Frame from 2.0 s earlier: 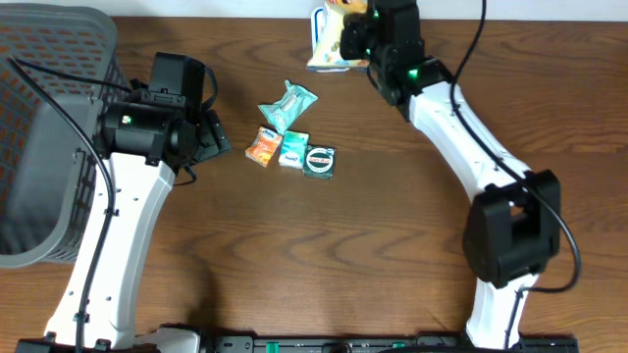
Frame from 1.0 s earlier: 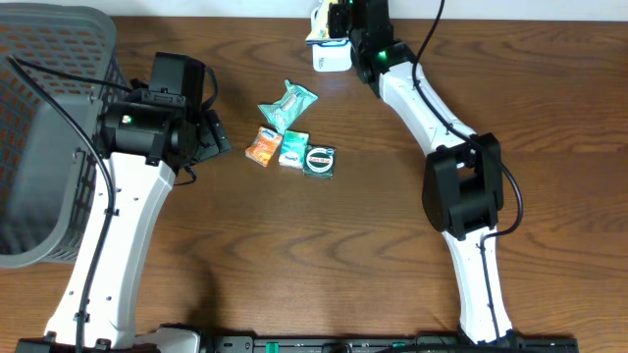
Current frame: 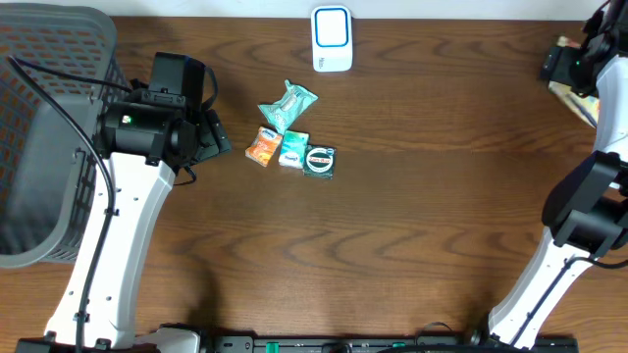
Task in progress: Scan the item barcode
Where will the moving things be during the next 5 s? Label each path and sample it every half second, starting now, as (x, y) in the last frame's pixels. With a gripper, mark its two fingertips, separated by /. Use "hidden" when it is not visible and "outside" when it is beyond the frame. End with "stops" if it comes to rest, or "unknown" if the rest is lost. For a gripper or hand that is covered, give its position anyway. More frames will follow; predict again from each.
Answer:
dark green box with white ring: (319, 162) (319, 162) (319, 162) (318, 163) hidden (350, 148) (357, 149) (364, 149) (365, 148) (359, 150) (353, 152)
right gripper: (554, 55)/(548, 75) (511, 51)/(498, 78) (382, 89)/(376, 118) (316, 127)/(316, 160) (326, 142)/(329, 175) (337, 113)/(338, 144) (343, 123)/(343, 153) (359, 121)/(360, 151) (363, 107)/(365, 138) (345, 101)/(344, 131) (326, 95)/(323, 125)

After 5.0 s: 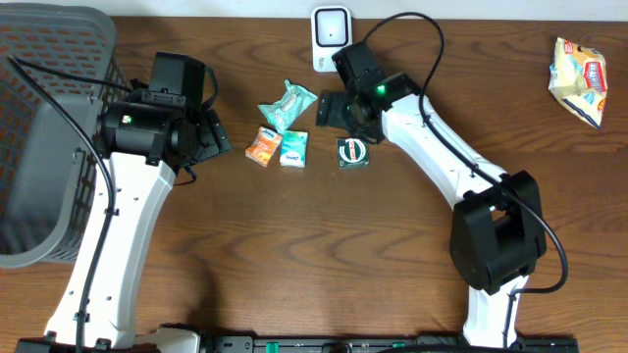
dark green box with white ring: (353, 152) (356, 161) (360, 171) (363, 179) hidden hidden hidden (373, 154) stops
right gripper: (326, 95)/(323, 125) (331, 110)/(331, 140) (336, 125)/(339, 156) (340, 147)/(348, 178) (349, 164)/(357, 194) (354, 156)/(360, 187) (349, 166)/(356, 196) (374, 148)/(376, 178) (362, 114)/(365, 145) (361, 129)/(364, 160) (362, 138)/(363, 169)

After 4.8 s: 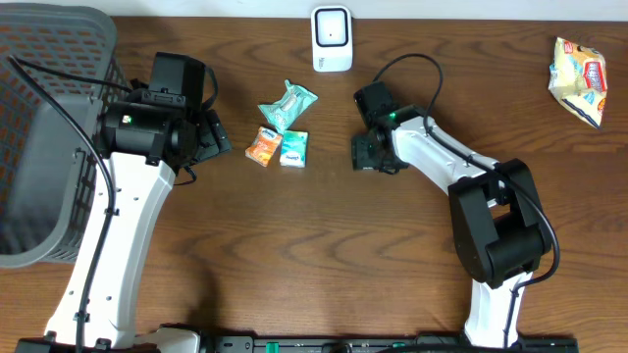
dark green box with white ring: (373, 154) (373, 154) (373, 154) (363, 144) (350, 131) (325, 142) (315, 143) (326, 121) (332, 112) (336, 108) (336, 108)
right gripper: (361, 138)/(363, 169) (361, 138)/(363, 169) (360, 137)/(363, 168) (353, 127)/(356, 158) (345, 114)/(347, 147) (315, 125)/(327, 153) (301, 123)/(326, 156) (314, 98)/(336, 136) (323, 89)/(342, 127) (327, 84)/(345, 123) (327, 84)/(345, 123)

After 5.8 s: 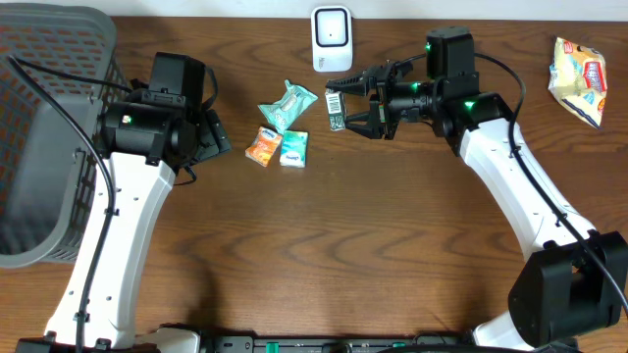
dark green box with white ring: (336, 108) (336, 108) (336, 108) (336, 108) (340, 118) (356, 145) (365, 162) (346, 98) (339, 87) stops
right gripper: (327, 84)/(345, 123) (327, 84)/(345, 123) (327, 84)/(345, 123) (327, 84)/(345, 123) (331, 96)/(349, 132) (351, 126)/(354, 156) (366, 143)/(357, 173) (348, 80)/(344, 115) (336, 44)/(337, 77) (339, 60)/(340, 92) (340, 74)/(342, 105)

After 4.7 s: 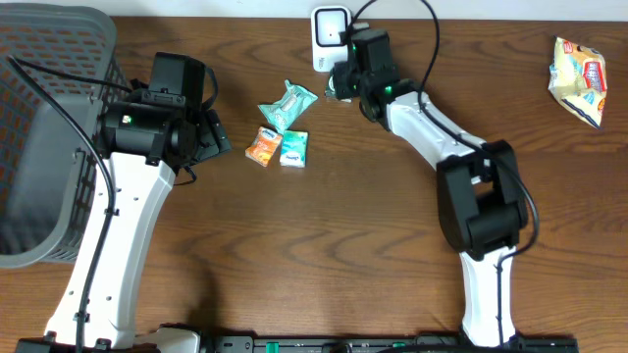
dark green box with white ring: (339, 87) (339, 88) (339, 89) (336, 90) (331, 92) (330, 92) (326, 97) (323, 100) stops
right gripper: (341, 67)/(341, 98) (340, 72)/(342, 103) (341, 67)/(343, 99) (333, 74)/(332, 105) (341, 82)/(325, 117) (345, 72)/(331, 104) (339, 80)/(326, 112) (333, 86)/(321, 118) (327, 86)/(316, 120) (322, 86)/(311, 122) (320, 85)/(310, 121)

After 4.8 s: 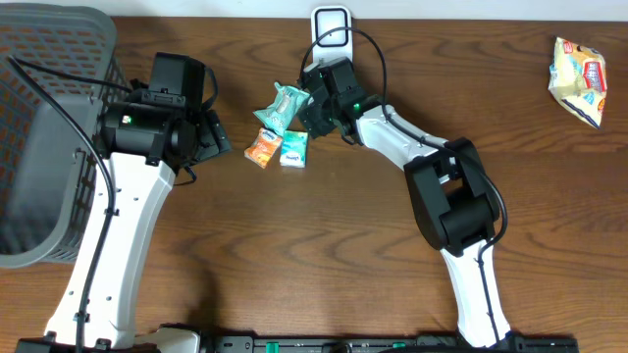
dark green box with white ring: (318, 102) (320, 100) (323, 93) (341, 10) (335, 29) (337, 120) (361, 162) (370, 163) stops
right gripper: (319, 86)/(308, 124) (322, 84)/(314, 118) (325, 78)/(317, 110) (338, 2)/(339, 35) (332, 5)/(335, 37) (337, 35)/(340, 65) (337, 76)/(344, 108) (341, 132)/(353, 162) (342, 145)/(355, 175) (346, 149)/(358, 178) (349, 153)/(361, 181)

